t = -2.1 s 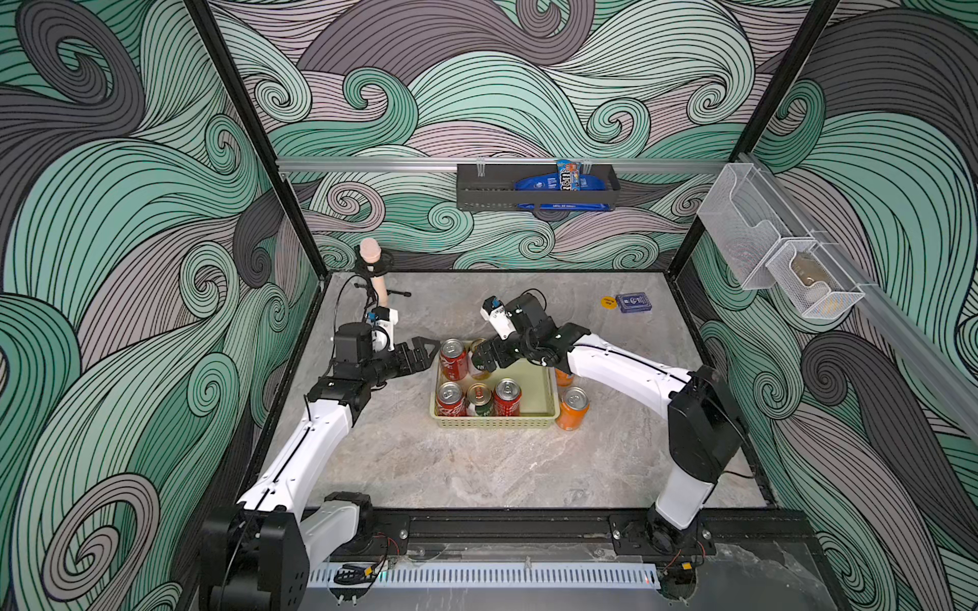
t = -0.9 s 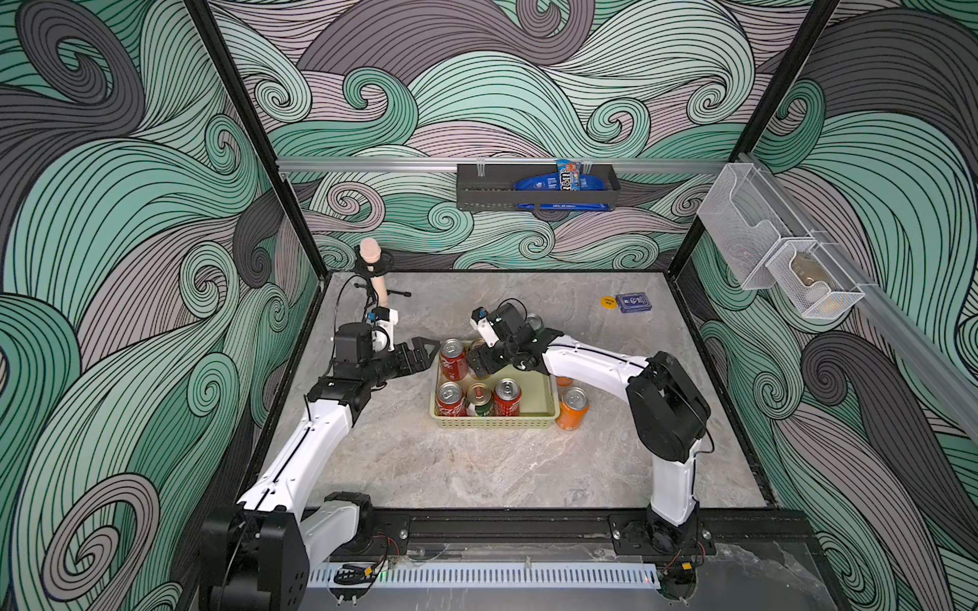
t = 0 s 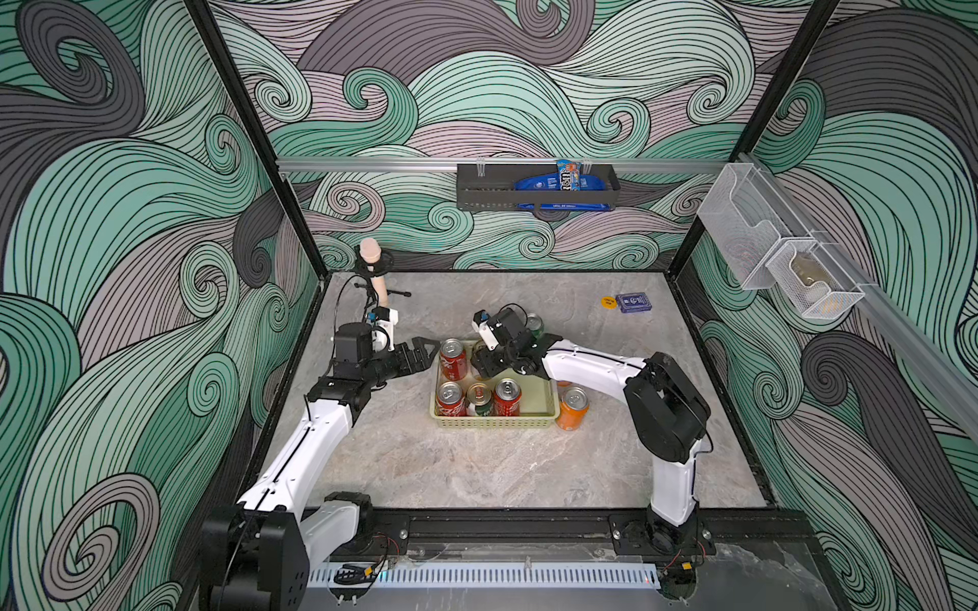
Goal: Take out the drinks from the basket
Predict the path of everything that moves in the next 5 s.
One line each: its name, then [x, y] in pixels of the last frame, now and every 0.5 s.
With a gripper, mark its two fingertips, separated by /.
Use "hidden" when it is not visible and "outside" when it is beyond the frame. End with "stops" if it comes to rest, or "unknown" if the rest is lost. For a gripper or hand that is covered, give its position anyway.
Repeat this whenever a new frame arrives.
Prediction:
green can with gold top: [483, 360] [489, 356] [495, 339] [498, 323] [500, 315] [498, 313] [497, 317] [498, 323] stops
robot's left gripper: [411, 352]/[439, 345] [413, 351]/[440, 344] [414, 327]/[440, 326] [417, 322]/[443, 320] stops
robot's right gripper: [473, 361]/[494, 349] [479, 355]/[501, 343] [486, 338]/[509, 327] [487, 326]/[510, 317] [490, 314]/[513, 306] [489, 311]/[513, 304] [488, 316]/[511, 309] [489, 323]/[511, 316] [489, 327]/[511, 320] stops

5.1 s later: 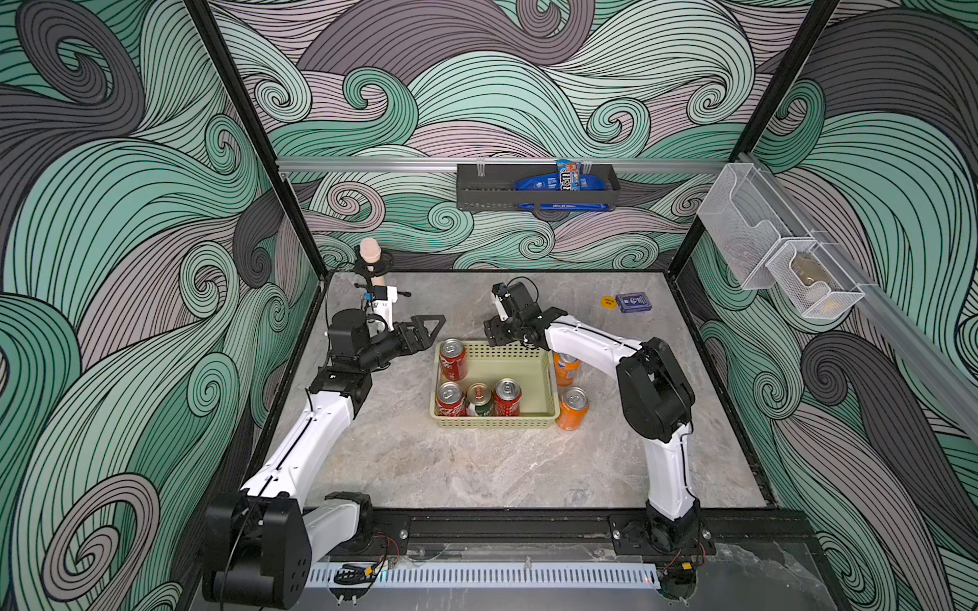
red cola can: [454, 360] [454, 360] [454, 360] [454, 360] [454, 360] [454, 360] [454, 360] [454, 360] [461, 353] [465, 344] [467, 337]
robot's left gripper: [420, 324]/[443, 318] [414, 323]/[437, 316] [405, 324]/[429, 315] [389, 322]/[414, 311] [385, 324]/[409, 312] [384, 325]/[408, 313] [384, 325]/[407, 312] [384, 325]/[407, 312] [389, 325]/[411, 313] stops
robot's right gripper: [487, 332]/[511, 324] [484, 327]/[512, 318] [471, 320]/[501, 304] [458, 335]/[489, 318] [450, 345]/[481, 331] [439, 355]/[469, 340] [441, 360]/[468, 347] [445, 358]/[466, 347] [451, 351]/[474, 341] [456, 340]/[478, 329] [457, 330]/[479, 320]

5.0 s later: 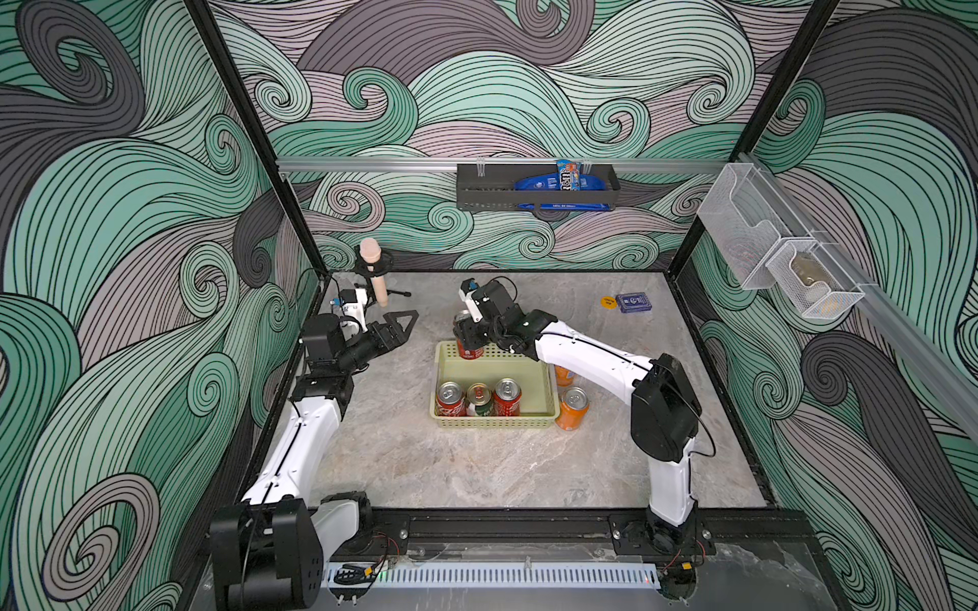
red cola can: [468, 338] [466, 333] [463, 310] [462, 316] [461, 325] stops
robot's right gripper: [457, 330]/[479, 320] [456, 328]/[478, 318] [454, 305]/[477, 297] [451, 312]/[474, 305] [451, 319]/[474, 313] [454, 328]/[476, 323] [453, 331]/[476, 325] [447, 329]/[475, 322] [448, 312]/[481, 305] [471, 313]/[506, 302] [490, 372]/[521, 356]

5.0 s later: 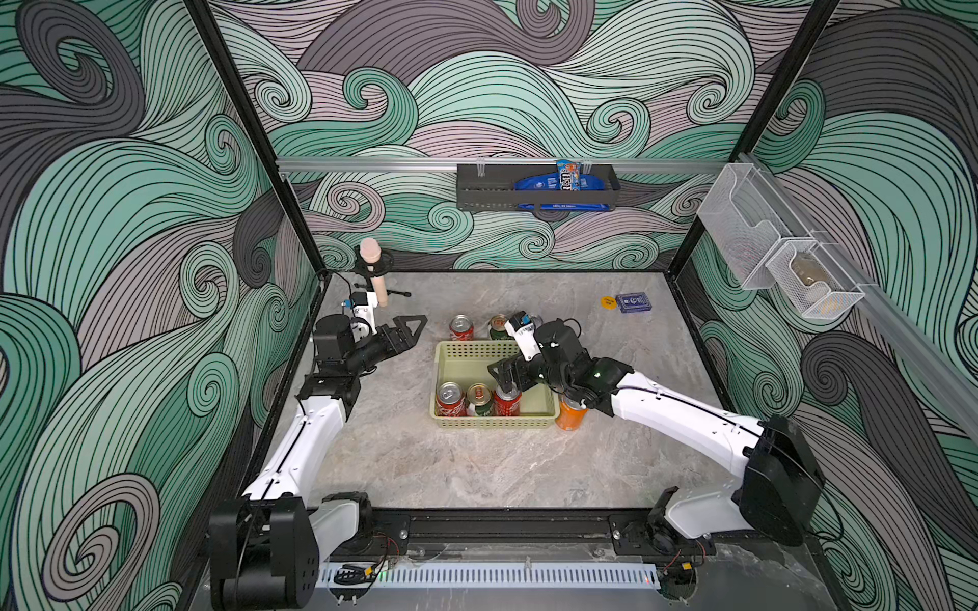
red cola can: [507, 399] [507, 399] [507, 399] [507, 399] [507, 397] [514, 392] [519, 390] [521, 394] [521, 402] [522, 417] [527, 429]
robot's right gripper: [489, 369]/[520, 353] [493, 392]/[522, 373] [496, 404]/[525, 385] [496, 408]/[521, 390] [497, 402]/[518, 389] [505, 396]/[527, 383] [512, 391]/[533, 378] [515, 398]/[536, 384] [512, 408]/[532, 391] [514, 425]/[532, 407] [517, 433]/[535, 414]

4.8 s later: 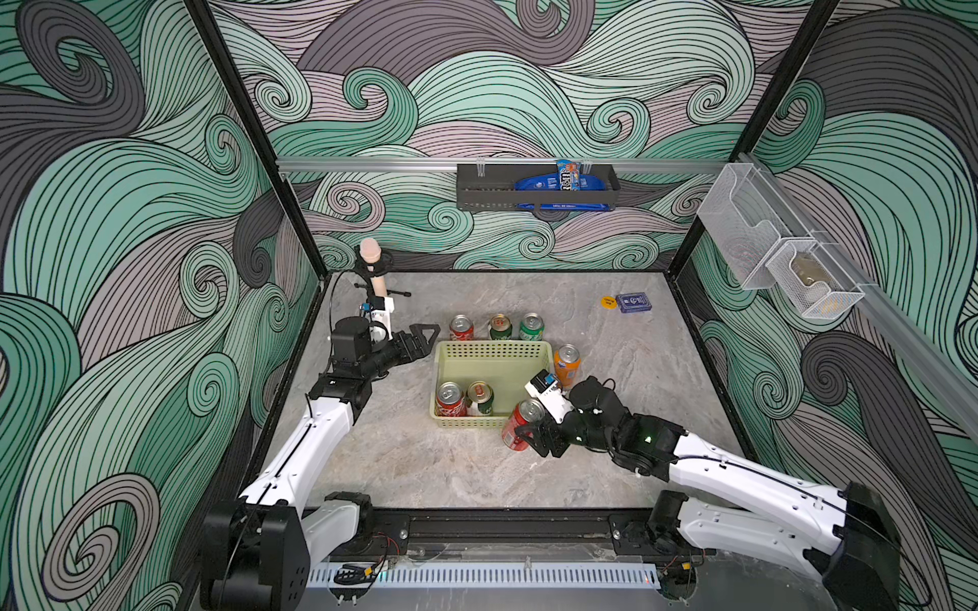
red cola can: [523, 425] [533, 435] [540, 443] stops
robot's right gripper: [516, 432]/[533, 413] [524, 442]/[543, 424] [532, 450]/[552, 433] [527, 450]/[549, 432] [519, 444]/[547, 422] [485, 390]/[516, 373] [473, 405]/[501, 385] [467, 409]/[493, 390] [473, 405]/[494, 390] [484, 392]/[506, 376] [484, 422]/[503, 400]

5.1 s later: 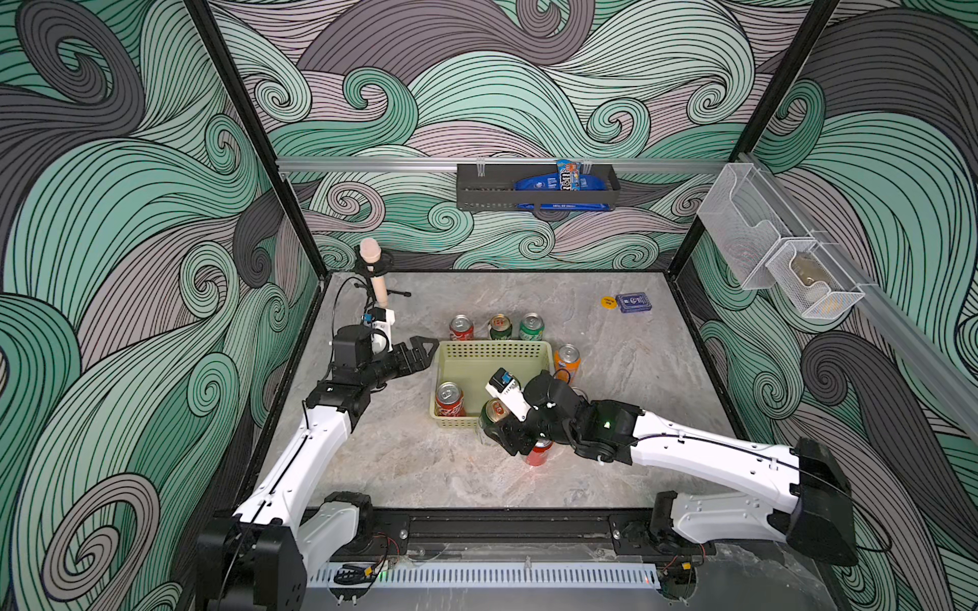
green can with gold top: [494, 420] [501, 432] [501, 437] [495, 439] stops
robot's right gripper: [486, 431]/[505, 408] [494, 443]/[512, 419] [493, 447]/[512, 424] [486, 447]/[505, 424] [489, 451]/[508, 428] [484, 456]/[504, 433] [479, 459]/[507, 428] [462, 415]/[494, 390] [442, 408]/[473, 386] [434, 407]/[464, 386] [440, 405]/[462, 390]

